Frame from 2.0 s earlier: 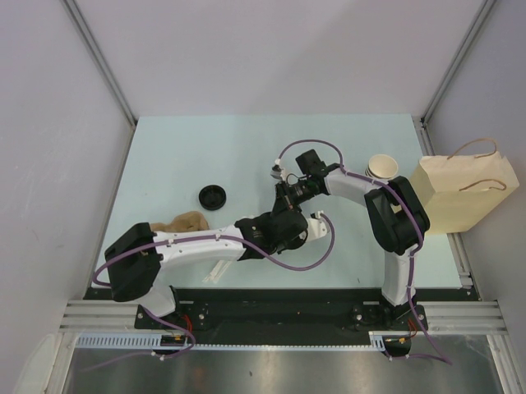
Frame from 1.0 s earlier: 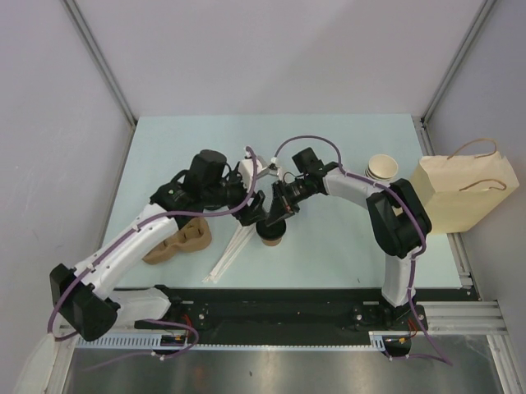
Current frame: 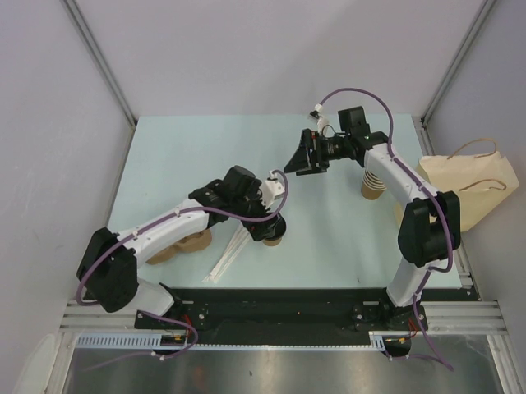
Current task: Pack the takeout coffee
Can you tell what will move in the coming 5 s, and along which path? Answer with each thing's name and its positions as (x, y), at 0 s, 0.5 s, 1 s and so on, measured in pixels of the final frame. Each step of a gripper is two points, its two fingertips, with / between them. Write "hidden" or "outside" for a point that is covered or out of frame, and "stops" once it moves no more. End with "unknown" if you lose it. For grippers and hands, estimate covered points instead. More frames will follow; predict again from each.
brown coffee cup with black lid: (272, 230) (273, 230) (260, 198) (239, 174) (215, 169) (213, 170) (212, 170) (211, 169) hidden hidden hidden
black plastic lid: hidden hidden hidden (212, 195) (220, 194) (234, 198) stops
robot's left gripper: (260, 211)/(273, 234) (264, 214)/(276, 236) (264, 210)/(275, 228) (225, 155)/(240, 165) (204, 162)/(219, 168) (203, 160)/(218, 166) (199, 160)/(219, 167) (191, 153)/(213, 159) (215, 201)/(229, 204) (217, 199)/(229, 201) (220, 197)/(225, 198)
robot's right gripper: (285, 171)/(296, 173) (295, 165)/(307, 170) (295, 166)/(306, 171) stops

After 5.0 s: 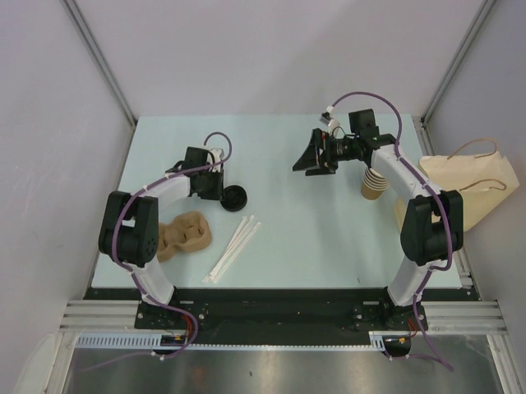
black plastic lid: (233, 198) (230, 200) (215, 201) (206, 201) stops
robot's left gripper: (220, 197)/(224, 198) (220, 199)/(222, 199) (203, 200)/(205, 201) (182, 195)/(197, 196) (171, 195)/(185, 213) (183, 235)/(187, 251) (190, 236)/(192, 250) (191, 240)/(192, 244) (189, 238)/(189, 238) stops
robot's right gripper: (294, 169)/(305, 173) (294, 168)/(306, 173) (294, 168)/(306, 173) (294, 168)/(306, 173) (290, 175)/(302, 177) (279, 189)/(293, 186) (278, 189)/(293, 186) (278, 189)/(292, 187) (278, 190)/(292, 187) (271, 195)/(285, 192) (270, 197)/(283, 194)

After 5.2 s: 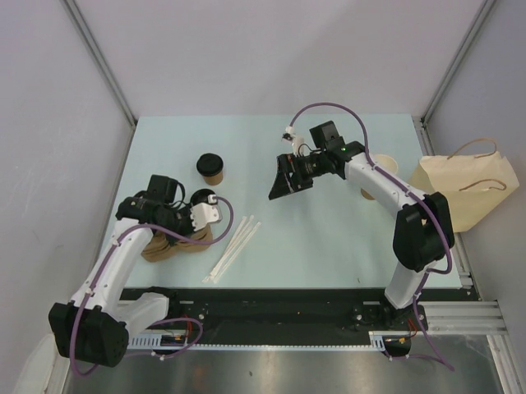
robot's right gripper: (270, 198)/(283, 194) (265, 199)/(277, 195) (236, 207)/(241, 206) (217, 209)/(220, 211) (212, 210)/(213, 212) (221, 197)/(223, 199) (206, 219)/(208, 221) (206, 215)/(207, 217) stops

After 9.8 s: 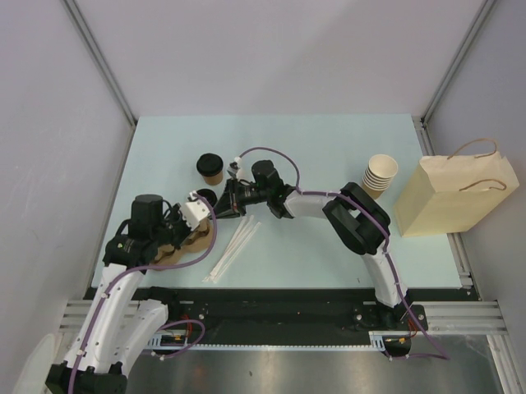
robot's left gripper: (194, 227)/(194, 227) (194, 230)/(194, 230) (196, 226)/(200, 233) (199, 225)/(201, 228) (200, 226)/(200, 226) (199, 225)/(203, 230) (199, 226)/(199, 226) (192, 217)/(192, 217) (187, 201)/(187, 201) (190, 206)/(190, 206) (197, 224)/(197, 224)
robot's right gripper: (208, 217)/(209, 218) (208, 220)/(209, 221) (206, 224)/(207, 225) (205, 226)/(206, 226) (204, 227)/(206, 227) (204, 227)/(205, 227) (203, 228)/(205, 228) (203, 228)/(205, 229) (205, 228)/(209, 229) (214, 206)/(224, 208) (209, 209)/(218, 211)

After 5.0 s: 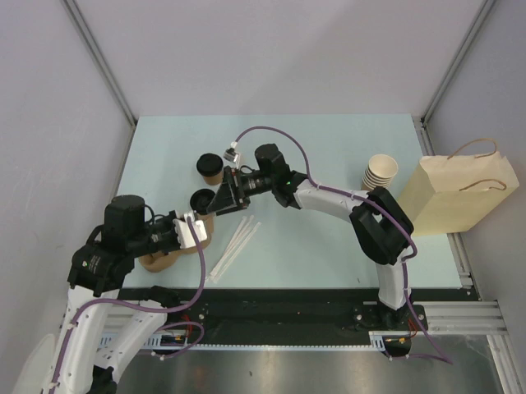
single brown pulp cup carrier: (178, 233) (181, 233) (190, 222) (222, 180) (254, 147) (249, 156) (245, 163) stops
robot's left gripper: (198, 226)/(198, 226) (200, 232)/(200, 232) (199, 229)/(199, 231) (181, 187)/(200, 218) (185, 167)/(210, 191) (184, 158)/(210, 172) (188, 166)/(213, 180) (185, 171)/(211, 187) (183, 180)/(208, 199) (183, 183)/(207, 205) (184, 186)/(209, 208)
robot's right gripper: (208, 211)/(216, 213) (204, 227)/(208, 228) (212, 221)/(212, 221) (240, 177)/(240, 177) (294, 137)/(294, 137) (274, 153)/(274, 153) (257, 161)/(270, 163) (296, 121)/(314, 119) (399, 71)/(430, 61) (438, 145)/(476, 127) (427, 181)/(455, 168)

